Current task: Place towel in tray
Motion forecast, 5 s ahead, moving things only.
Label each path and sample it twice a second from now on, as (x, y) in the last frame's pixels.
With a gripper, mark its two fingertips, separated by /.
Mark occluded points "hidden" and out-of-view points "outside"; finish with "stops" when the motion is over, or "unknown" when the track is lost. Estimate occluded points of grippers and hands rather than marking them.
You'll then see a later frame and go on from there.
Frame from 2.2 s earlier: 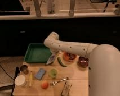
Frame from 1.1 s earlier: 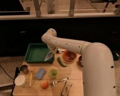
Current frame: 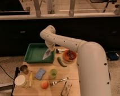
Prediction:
light gray towel: (47, 54) (46, 54) (46, 54) (46, 55) (45, 55) (45, 55) (45, 55) (45, 55) stops
robot's right gripper: (51, 51)/(51, 51) (51, 52)/(48, 50) (51, 52)/(49, 51) (50, 52)/(49, 52) (50, 52)/(49, 52) (49, 52)/(48, 52) (49, 52)/(48, 52) (49, 52)/(48, 52) (49, 52)/(47, 52) stops

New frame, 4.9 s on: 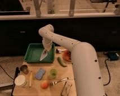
light gray towel: (44, 55) (44, 54) (44, 54) (44, 54) (45, 56) (46, 57) stops
robot's right gripper: (48, 52)/(47, 51) (49, 52)/(46, 51) (50, 53)/(46, 50) (50, 53)/(45, 49) (52, 54)/(44, 48) stops

